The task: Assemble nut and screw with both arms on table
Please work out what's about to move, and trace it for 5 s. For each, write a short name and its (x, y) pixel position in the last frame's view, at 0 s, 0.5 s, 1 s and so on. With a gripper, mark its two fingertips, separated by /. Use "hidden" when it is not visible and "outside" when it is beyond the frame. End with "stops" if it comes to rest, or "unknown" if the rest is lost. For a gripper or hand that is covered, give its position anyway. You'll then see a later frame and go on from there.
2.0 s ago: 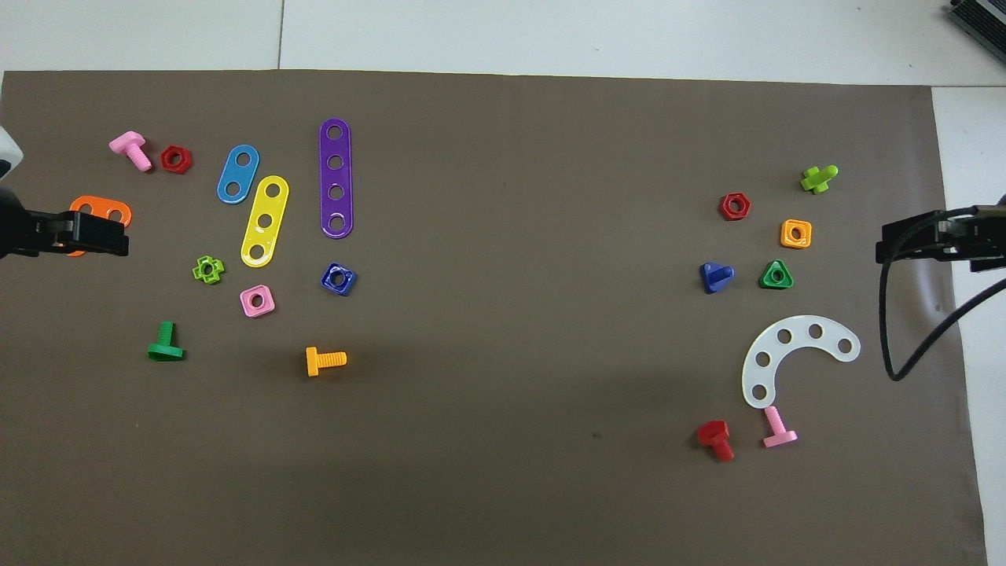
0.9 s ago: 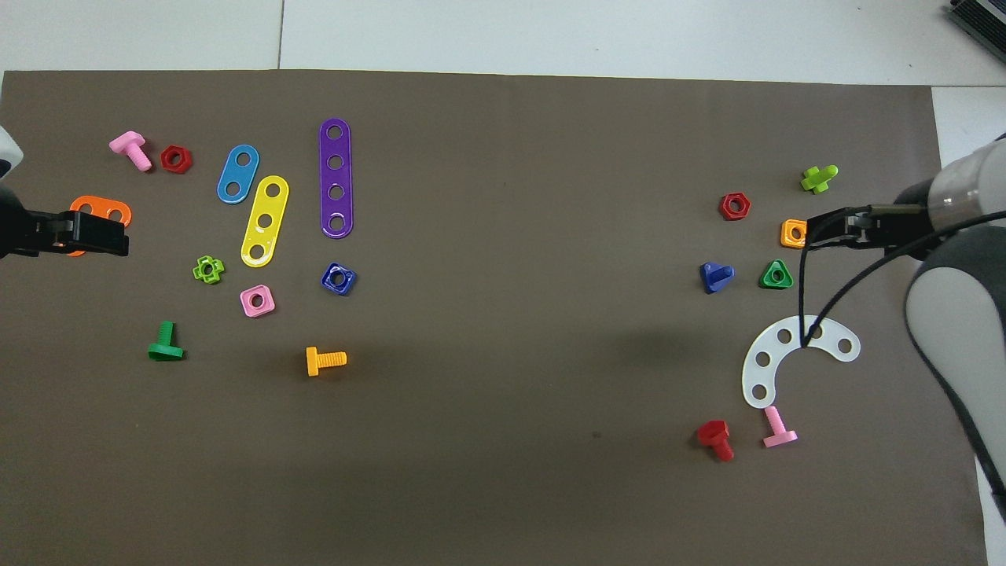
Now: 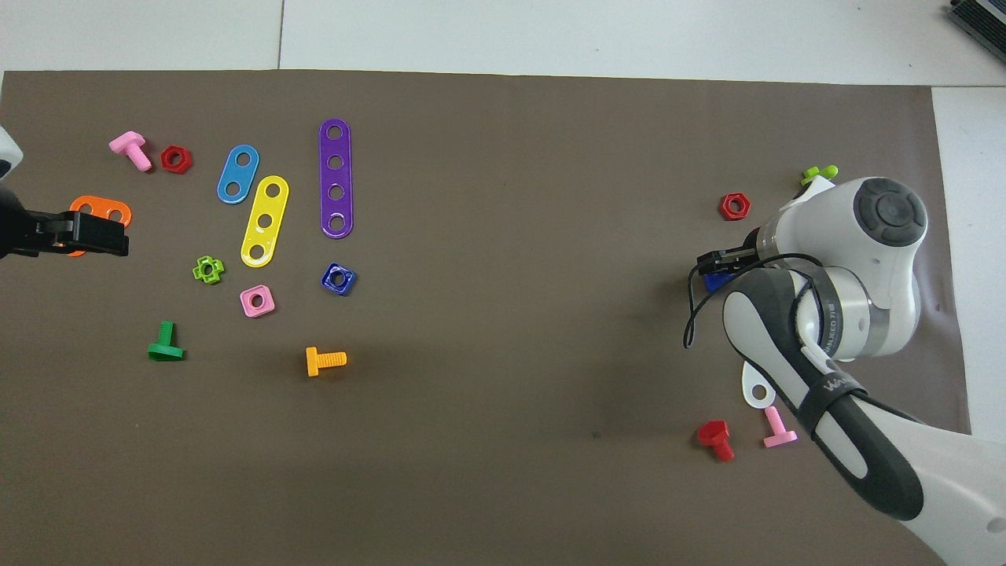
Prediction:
blue screw: (717, 277) (717, 277) (717, 277) (718, 276) (708, 241) (576, 254) hidden hidden (486, 289) stops
robot's left gripper: (117, 244)/(31, 245) (117, 244)/(31, 245) (117, 244)/(31, 245) (117, 244)/(31, 245) (117, 244)/(31, 245) (119, 247)/(34, 248) (126, 247)/(41, 248) (144, 242)/(60, 240) (232, 232)/(160, 222) (323, 240)/(267, 224) (354, 261)/(307, 241)
robot's right gripper: (755, 263)/(706, 269) (744, 270)/(708, 275) (737, 273)/(710, 276) (728, 273)/(717, 274) (723, 234)/(711, 233) (594, 242)/(581, 240) (510, 274)/(498, 271) (489, 290)/(477, 287) (519, 272)/(469, 257) (697, 223)/(628, 203) (887, 252)/(807, 237)

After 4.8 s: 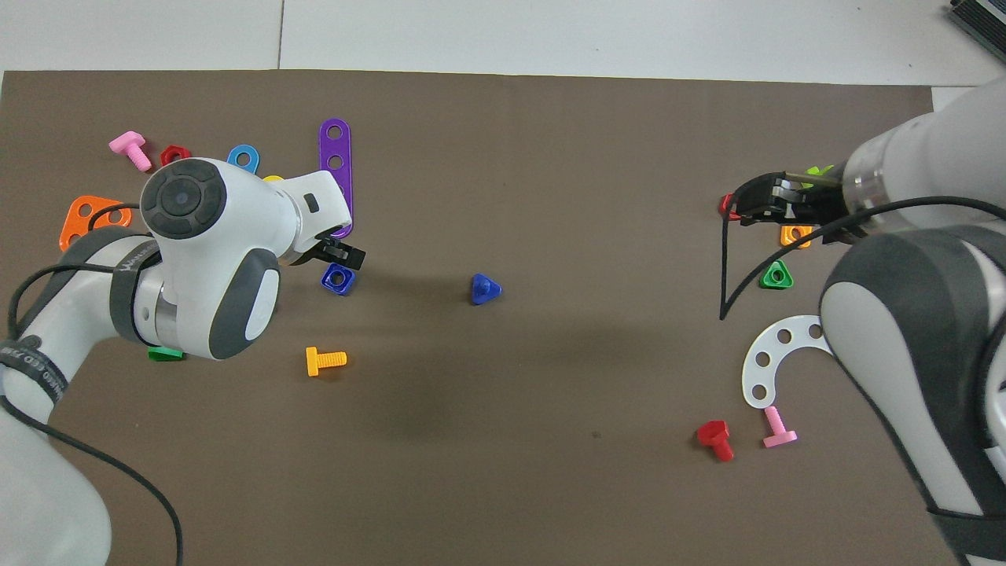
blue square nut: (338, 278) (338, 278) hidden hidden (343, 281) (341, 275) (362, 257) (429, 268) (461, 266) (481, 264) hidden
robot's left gripper: (348, 252)/(298, 234) (355, 271)/(311, 252) (357, 285)/(318, 266) (356, 290)/(323, 271) (350, 287)/(326, 273) (347, 280)/(323, 268) (371, 256)/(343, 251) (438, 267)/(409, 266) (472, 266)/(443, 266) (487, 266)/(458, 267) (492, 272)/(463, 273)
robot's right gripper: (823, 234)/(747, 217) (965, 271)/(882, 257) (983, 259)/(893, 247) (980, 259)/(890, 247) (980, 259)/(891, 248) (980, 260)/(891, 249) (965, 275)/(876, 266) stops

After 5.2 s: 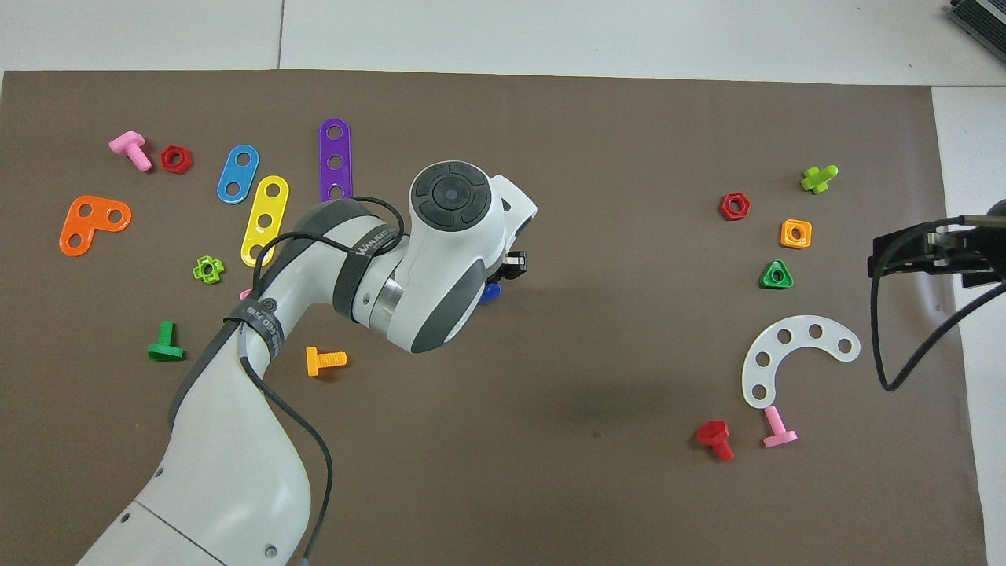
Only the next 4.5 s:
robot's left gripper: (493, 273)/(464, 275) (497, 281)/(468, 282) (499, 286)/(471, 287) (501, 285)/(470, 286) (507, 283)/(463, 285) (452, 243)/(403, 247) (274, 223)/(215, 222) (193, 242)/(107, 242) (168, 248)/(82, 247) (139, 244)/(54, 239)

